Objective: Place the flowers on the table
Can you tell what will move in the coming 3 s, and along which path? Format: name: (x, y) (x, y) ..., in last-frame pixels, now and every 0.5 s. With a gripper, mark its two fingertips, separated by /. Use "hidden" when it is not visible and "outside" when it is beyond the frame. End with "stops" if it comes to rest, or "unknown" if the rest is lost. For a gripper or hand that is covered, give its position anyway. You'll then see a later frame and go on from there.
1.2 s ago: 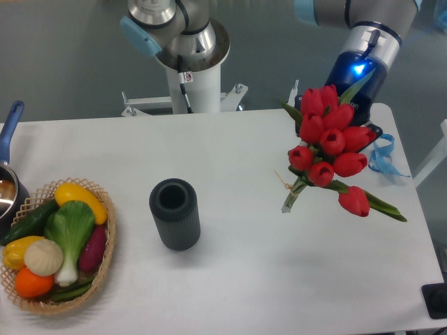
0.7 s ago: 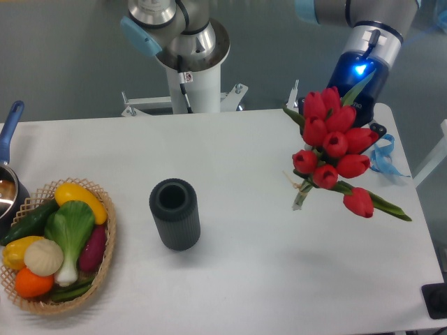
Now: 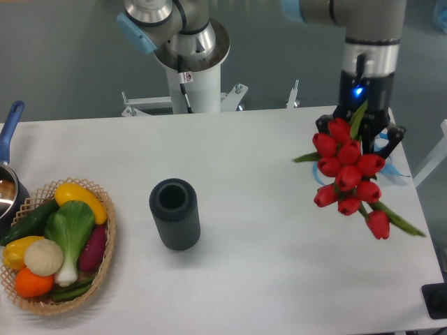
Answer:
red tulip bouquet: (352, 172) (334, 216) (324, 231) (313, 246) (306, 253) stops
gripper: (364, 178)/(344, 174) (351, 207)/(336, 199) (337, 232)/(324, 223) (326, 245)/(313, 236) (339, 249)/(306, 227) (366, 226)/(327, 206) (410, 165)/(367, 143)

